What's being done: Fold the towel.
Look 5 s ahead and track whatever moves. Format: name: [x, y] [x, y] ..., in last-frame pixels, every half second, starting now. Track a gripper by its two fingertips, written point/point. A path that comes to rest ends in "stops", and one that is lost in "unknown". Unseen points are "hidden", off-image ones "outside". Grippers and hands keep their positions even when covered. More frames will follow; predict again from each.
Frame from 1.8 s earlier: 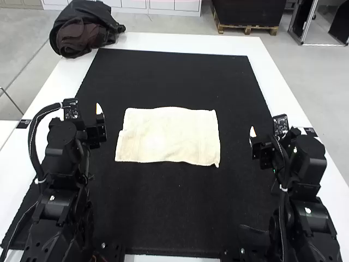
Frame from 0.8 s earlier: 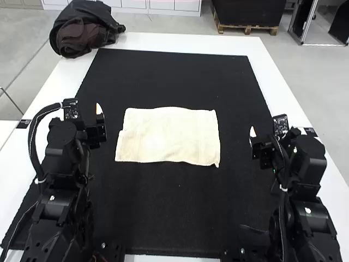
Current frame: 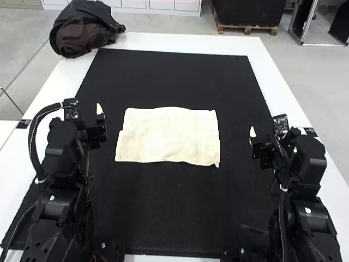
robot's left gripper: [69, 112]/[99, 107] [69, 112]/[99, 106] [69, 112]/[99, 106] [69, 112]/[99, 106] [69, 112]/[99, 107] [69, 112]/[99, 106] [57, 82]/[91, 80] [64, 26]/[98, 34] [93, 79]/[117, 88] [97, 111]/[118, 112] [105, 117]/[125, 117]
robot's right gripper: [255, 128]/[283, 119] [255, 128]/[283, 119] [255, 128]/[283, 119] [255, 128]/[283, 119] [255, 128]/[283, 119] [253, 129]/[281, 119] [264, 102]/[297, 90] [272, 48]/[303, 41] [242, 99]/[263, 99] [218, 118]/[237, 117] [213, 118]/[231, 117]

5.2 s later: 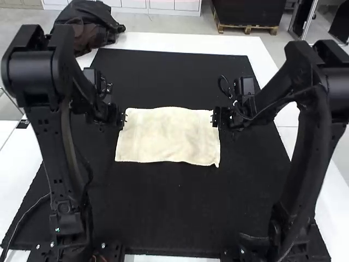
cream towel: [168, 135] [168, 135] [168, 135] [168, 135] [168, 135] [168, 135] [168, 134] [170, 134] [170, 138] [170, 143] [170, 147]
robot's left gripper: [109, 117]/[128, 117] [116, 117]/[134, 118] [116, 116]/[134, 117] [117, 117]/[133, 117] [123, 117]/[123, 117] [122, 112]/[122, 112] [122, 105]/[122, 105] [121, 106]/[121, 106] [120, 113]/[120, 113] [119, 117]/[119, 117] [118, 130]/[118, 130]
robot's right gripper: [212, 118]/[230, 117] [210, 116]/[227, 116] [205, 118]/[221, 117] [205, 116]/[220, 115] [212, 116]/[212, 116] [214, 112]/[214, 112] [218, 105]/[218, 105] [221, 107]/[221, 107] [223, 112]/[223, 112] [224, 122]/[224, 122] [224, 136]/[224, 136]

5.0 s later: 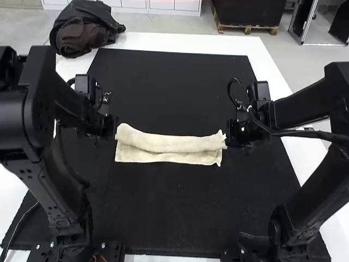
cream towel: [170, 147] [169, 149] [170, 150] [170, 149] [170, 149] [170, 149] [171, 149] [174, 150] [169, 147] [163, 146] [155, 146]
robot's left gripper: [118, 130]/[118, 130] [117, 144]/[117, 144] [102, 149]/[123, 151] [94, 136]/[116, 138] [95, 135]/[117, 135] [95, 136]/[117, 136] [94, 133]/[116, 133] [94, 132]/[116, 132] [89, 130]/[112, 130] [86, 129]/[110, 129] [85, 127]/[109, 127]
robot's right gripper: [224, 136]/[224, 136] [224, 147]/[224, 147] [222, 150]/[240, 148] [219, 140]/[237, 140] [215, 146]/[232, 146] [208, 144]/[224, 144] [217, 146]/[217, 146] [228, 147]/[228, 147] [214, 127]/[214, 127] [184, 121]/[184, 121] [159, 127]/[159, 127]

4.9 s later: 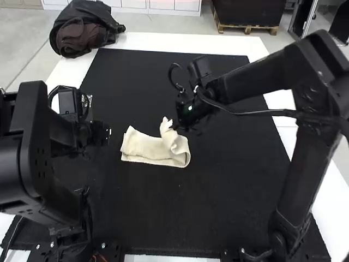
cream towel: [157, 146] [151, 146] [148, 145] [146, 145] stops
robot's left gripper: [85, 128]/[109, 128] [85, 126]/[109, 126] [85, 125]/[109, 124] [85, 125]/[109, 124] [85, 124]/[109, 124] [85, 124]/[109, 124] [85, 124]/[109, 123] [85, 124]/[109, 124] [81, 85]/[105, 84] [72, 20]/[101, 19] outside
robot's right gripper: [165, 126]/[165, 126] [147, 128]/[147, 128] [134, 122]/[134, 122] [119, 113]/[135, 112] [146, 107]/[146, 107] [143, 124]/[143, 124] [141, 137]/[141, 137] [138, 145]/[138, 145] [134, 65]/[137, 67] outside outside

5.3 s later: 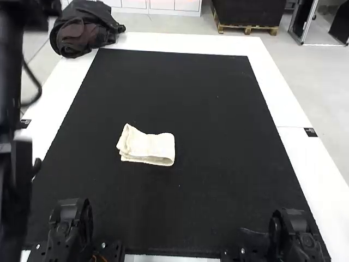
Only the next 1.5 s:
robot's left gripper: outside outside [51, 60]/[87, 58] [72, 108]/[101, 104]
robot's right gripper: outside outside [297, 65]/[334, 75] [270, 120]/[298, 127]

